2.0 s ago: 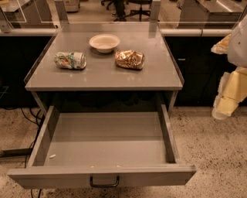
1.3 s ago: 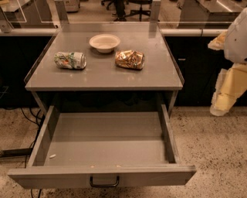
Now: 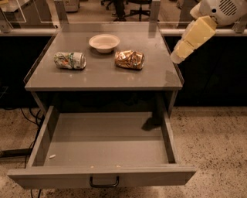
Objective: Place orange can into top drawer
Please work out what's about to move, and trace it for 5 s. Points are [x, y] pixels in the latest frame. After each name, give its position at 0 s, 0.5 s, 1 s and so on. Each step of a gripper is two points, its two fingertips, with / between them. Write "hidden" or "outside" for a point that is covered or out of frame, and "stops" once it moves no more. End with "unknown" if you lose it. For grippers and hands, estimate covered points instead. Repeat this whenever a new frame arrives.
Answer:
robot gripper with yellow fingers: [175, 60]/[191, 14] [156, 67]/[174, 21] [131, 81]/[149, 45] [130, 81]/[146, 46] [126, 80]/[140, 48] [125, 78]/[137, 48] [122, 75]/[134, 46] [122, 75]/[133, 47] [123, 71]/[130, 50] [123, 67]/[128, 53] [123, 67]/[128, 53]

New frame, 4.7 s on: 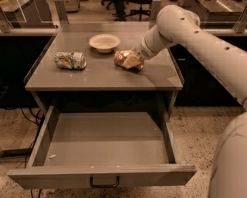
orange can: [129, 60] [129, 60] [131, 60] [134, 57] [138, 50] [145, 55] [148, 67] [146, 81] [135, 98] [125, 114] [117, 124]
robot gripper with yellow fingers: [123, 67]/[128, 53] [123, 67]/[128, 53] [125, 66]/[130, 52] [129, 63]/[134, 49] [132, 56]/[139, 43] [139, 61]/[146, 45] [142, 73]/[150, 57] [139, 87]/[148, 71] [129, 104]/[137, 89] [119, 120]/[127, 105] [112, 130]/[119, 116]

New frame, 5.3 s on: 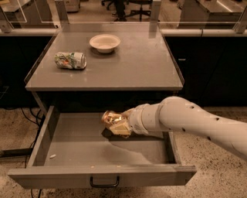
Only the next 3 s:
orange can: [116, 124] [115, 128] [117, 133] stops
robot gripper with yellow fingers: [111, 130]/[119, 116] [110, 134]/[118, 120] [112, 138]/[119, 125] [112, 140]/[120, 126] [113, 141]/[120, 127] [112, 143]/[125, 124] [108, 148]/[134, 118]

